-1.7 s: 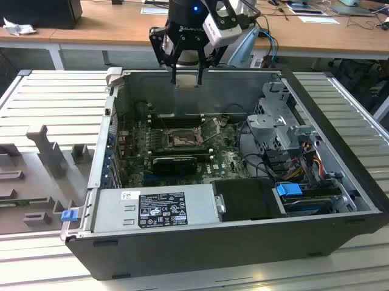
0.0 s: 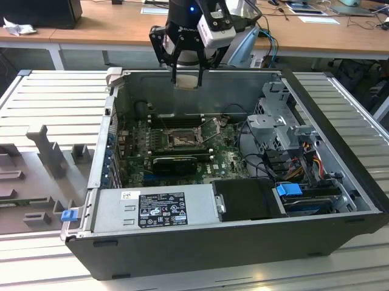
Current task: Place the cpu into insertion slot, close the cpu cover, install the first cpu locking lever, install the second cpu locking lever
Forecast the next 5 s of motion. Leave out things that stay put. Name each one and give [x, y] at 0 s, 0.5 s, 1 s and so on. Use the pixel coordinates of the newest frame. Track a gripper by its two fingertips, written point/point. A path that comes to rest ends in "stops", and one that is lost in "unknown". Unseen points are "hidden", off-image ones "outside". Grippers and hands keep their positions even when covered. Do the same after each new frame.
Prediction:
square silver CPU: [187, 82] [187, 82] [187, 83] [187, 84] [187, 85] [188, 86] [188, 88] [188, 90] [188, 91] stops
gripper: [198, 84]/[176, 82] [198, 85]/[177, 82] [198, 86]/[177, 83] [198, 87]/[177, 84] [198, 89]/[178, 85] [199, 90]/[178, 85] [199, 91]/[179, 86] [199, 94]/[180, 88] [198, 97]/[180, 91] stops

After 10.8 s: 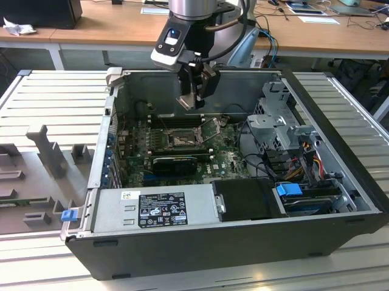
square silver CPU: [190, 100] [190, 101] [191, 102] [191, 103] [191, 104] [192, 105] [192, 105] [192, 106] [193, 108] [193, 110] [193, 112]
gripper: [197, 109]/[187, 97] [197, 110]/[187, 99] [197, 110]/[187, 99] [197, 110]/[187, 99] [197, 111]/[188, 99] [196, 113]/[189, 100] [195, 114]/[190, 101] [195, 114]/[191, 102] [194, 115]/[192, 102] [194, 119]/[192, 106] [193, 120]/[192, 107]

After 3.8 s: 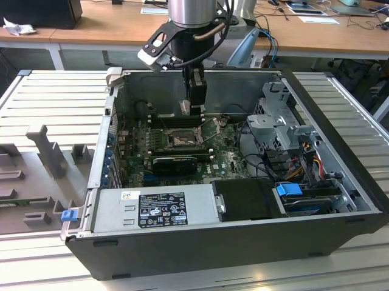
square silver CPU: [193, 107] [193, 109] [193, 111] [193, 113] [192, 115] [192, 117] [192, 119] [192, 122] [191, 125] [191, 128] [191, 129]
gripper: [194, 115]/[192, 102] [194, 117]/[192, 105] [193, 120]/[192, 107] [193, 121]/[192, 109] [194, 124]/[191, 111] [193, 126]/[191, 113] [193, 128]/[190, 115] [193, 131]/[190, 118] [192, 134]/[190, 121] [192, 136]/[190, 123] [191, 137]/[190, 124]

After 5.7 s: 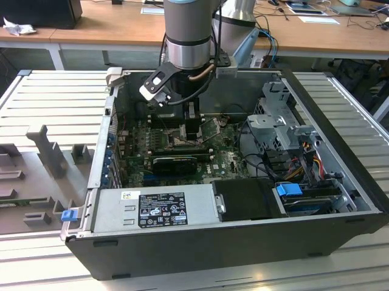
square silver CPU: [191, 132] [191, 132] [190, 132] [187, 133] [187, 134] [187, 134] [187, 136] stops
gripper: [191, 140]/[190, 127] [190, 140]/[189, 127] [189, 140]/[189, 128] [186, 141]/[186, 128] [186, 141]/[184, 129] [186, 142]/[184, 130] [185, 143]/[184, 131] stops

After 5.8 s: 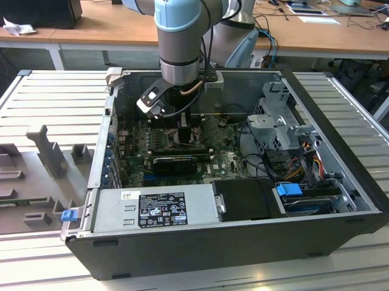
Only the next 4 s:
gripper: [184, 145]/[183, 130] [184, 142]/[183, 129] [184, 138]/[184, 131] [184, 134]/[184, 133] [184, 132]/[184, 132] [184, 131]/[184, 131] stops

